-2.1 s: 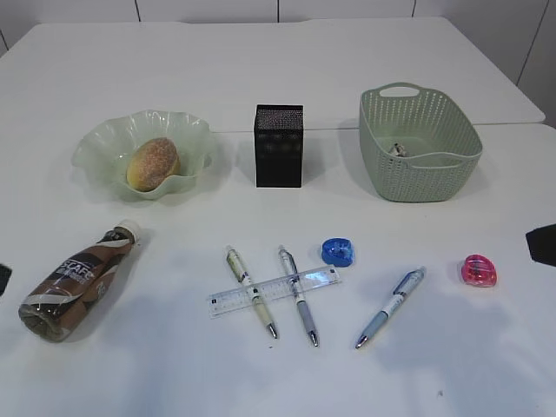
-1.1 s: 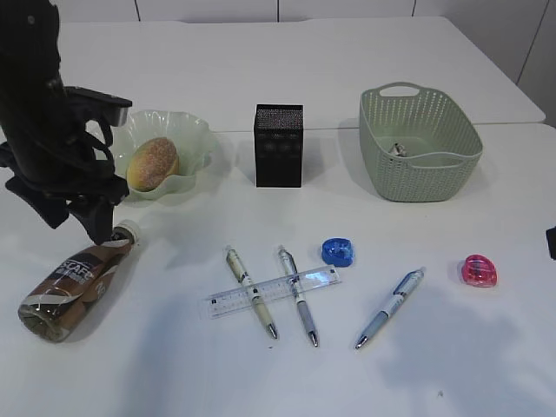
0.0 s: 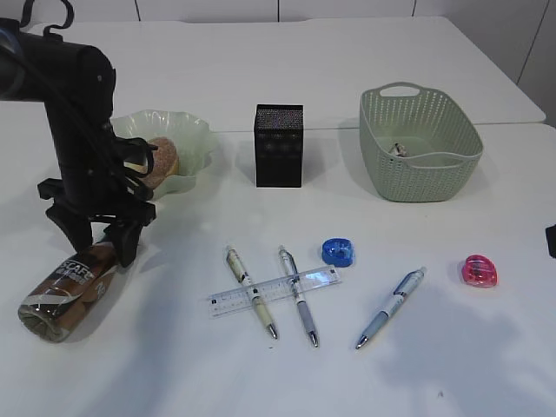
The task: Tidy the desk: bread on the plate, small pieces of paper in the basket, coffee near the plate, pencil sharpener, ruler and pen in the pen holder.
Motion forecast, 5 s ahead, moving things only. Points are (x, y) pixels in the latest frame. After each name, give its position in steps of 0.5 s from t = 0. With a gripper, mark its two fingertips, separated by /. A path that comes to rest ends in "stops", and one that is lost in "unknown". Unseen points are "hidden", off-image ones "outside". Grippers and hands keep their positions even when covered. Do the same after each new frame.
brown Nescafe coffee bottle: (76, 284) (76, 284) (75, 283) (74, 267) (71, 242) (69, 218) (66, 211) (79, 202) (89, 197) (87, 188) (84, 195)
robot's left gripper: (88, 254)/(125, 263) (92, 257)/(121, 264) (97, 258)/(115, 262) (97, 258)/(115, 262) (97, 226)/(116, 230) (90, 182)/(110, 185) (80, 181)/(101, 184) (83, 172)/(103, 175) (76, 162)/(97, 164) (72, 163)/(93, 163) (68, 170)/(88, 169)

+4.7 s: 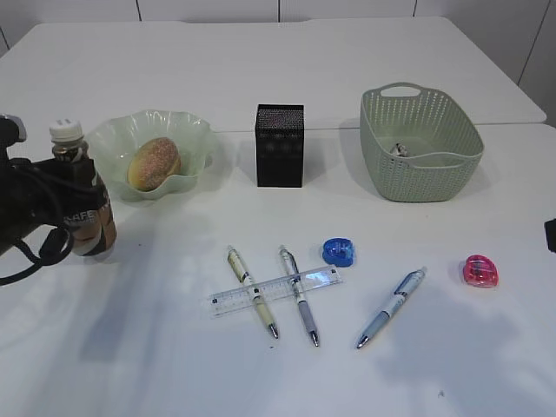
brown Nescafe coffee bottle: (84, 192) (84, 196) (85, 200) (88, 200) (90, 201) stops
robot's left gripper: (68, 169)/(89, 169) (67, 174)/(87, 173) (68, 176)/(88, 175) (73, 180)/(94, 179) (69, 174)/(100, 173) (63, 169)/(103, 169) (61, 165)/(105, 164) (64, 134)/(110, 137) (44, 161)/(91, 173) (13, 252)/(55, 262) (16, 285)/(54, 293)

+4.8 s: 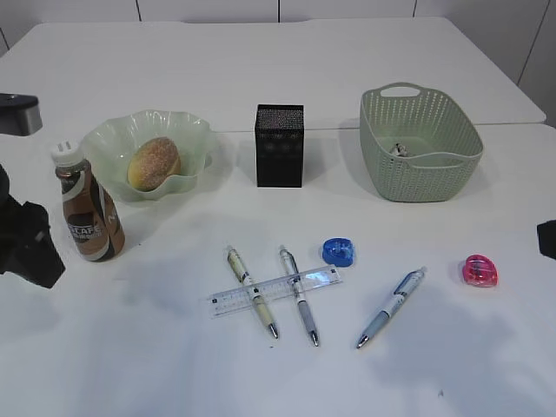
robot's left gripper: (19, 264)/(57, 272) (19, 298)/(57, 305) (20, 295)/(58, 302) (26, 285)/(64, 291) (28, 282)/(66, 287) stops
robot's right gripper: (546, 244)/outside (536, 266)/outside (516, 242)/outside (487, 255)/(532, 259) (473, 278)/(517, 281) (466, 279)/(507, 281) (465, 277)/(506, 279) (469, 274)/(509, 277) (462, 280)/(502, 283) (459, 277)/(499, 280) (455, 279)/(494, 283)

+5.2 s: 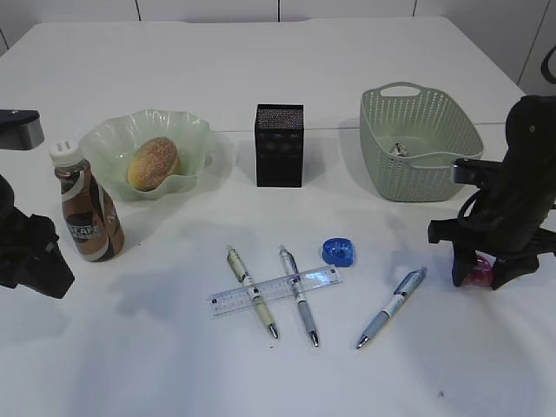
pink pencil sharpener: (477, 271) (477, 271) (484, 245) (491, 166) (442, 94) (347, 85) (306, 87) (291, 91) (283, 101) (280, 109) (280, 118)
robot's right gripper: (456, 280)/(492, 284) (460, 285)/(488, 289) (464, 264)/(492, 267) (474, 184)/(503, 186) (419, 101)/(443, 102) (329, 90)/(351, 88) (290, 92)/(311, 90) (282, 92)/(302, 90) (272, 104)/(291, 101) (271, 115)/(289, 111) (271, 114)/(289, 111)

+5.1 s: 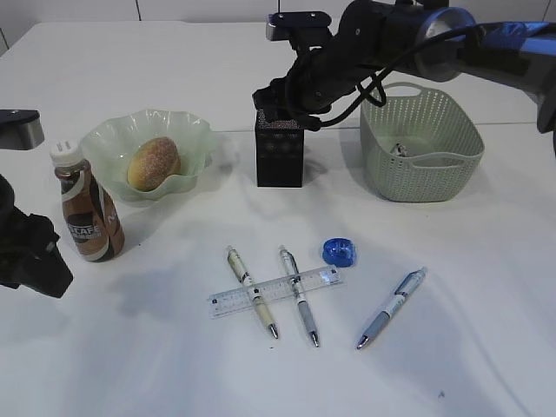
robot's right gripper: (270, 116)/(290, 112) (266, 118)/(295, 112) (264, 87)/(295, 82) (288, 104)/(318, 103) (309, 79)/(334, 79) (393, 160)/(422, 154) (490, 273)/(521, 260) (511, 268)/(534, 245) (499, 268)/(505, 235) (418, 220)/(425, 196) (377, 232)/(380, 211)

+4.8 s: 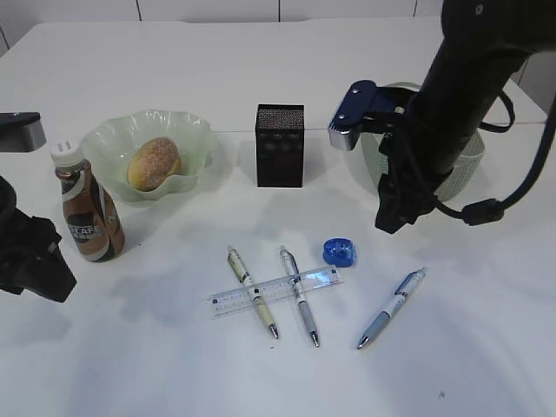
blue pencil sharpener: (338, 252) (338, 252) (338, 252) (338, 252) (338, 252) (338, 252) (338, 251) (338, 251) (335, 241) (327, 205) (288, 151)
robot's left gripper: (35, 284)/(70, 288) (39, 277)/(74, 280) (43, 268)/(78, 270) stops
robot's right gripper: (386, 228)/(391, 206) (365, 235)/(368, 214) (361, 236)/(359, 208) (352, 254)/(350, 224) (347, 265)/(346, 237) (345, 268)/(344, 240) (344, 264)/(343, 242) (343, 262)/(342, 242) (340, 253)/(339, 233) (333, 217)/(334, 197) (293, 170)/(301, 153)

